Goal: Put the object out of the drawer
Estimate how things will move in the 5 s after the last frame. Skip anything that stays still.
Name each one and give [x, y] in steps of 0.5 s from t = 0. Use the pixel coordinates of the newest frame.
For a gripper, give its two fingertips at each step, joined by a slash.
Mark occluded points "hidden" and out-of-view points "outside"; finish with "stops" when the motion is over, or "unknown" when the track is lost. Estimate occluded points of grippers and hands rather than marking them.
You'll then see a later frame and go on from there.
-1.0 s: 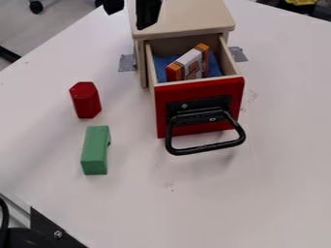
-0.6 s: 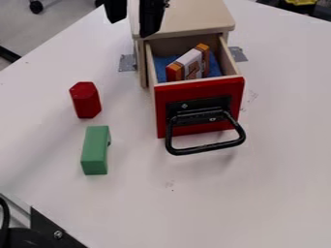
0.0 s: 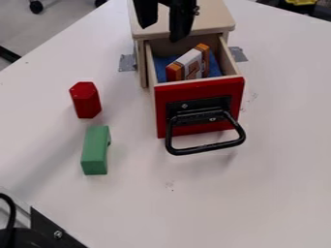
orange and white box: [188, 67] [188, 67] [188, 67] [188, 67] [188, 67] [188, 67] [192, 67] [197, 64] [191, 44] [159, 21] [106, 15]
black robot gripper: [148, 24]/[178, 39] [151, 40]/[179, 56] [153, 46]/[180, 63] [164, 41]/[192, 58] [171, 41]/[200, 58] [177, 46]/[205, 63] [182, 56]/[202, 70] [187, 61]/[200, 70] [180, 36]/[194, 45] [148, 11]/[163, 20] [97, 4]/[111, 13]

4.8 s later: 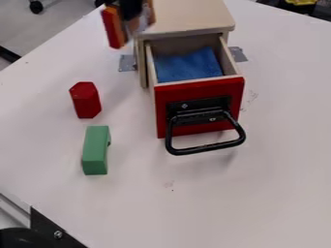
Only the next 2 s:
orange and white box: [128, 20] [85, 15] [86, 44] [86, 56] [85, 61]
black robot gripper: [118, 9]/[132, 18] [76, 6]/[89, 14] [78, 35]/[91, 44] [78, 48]/[91, 57] [77, 53]/[89, 62]

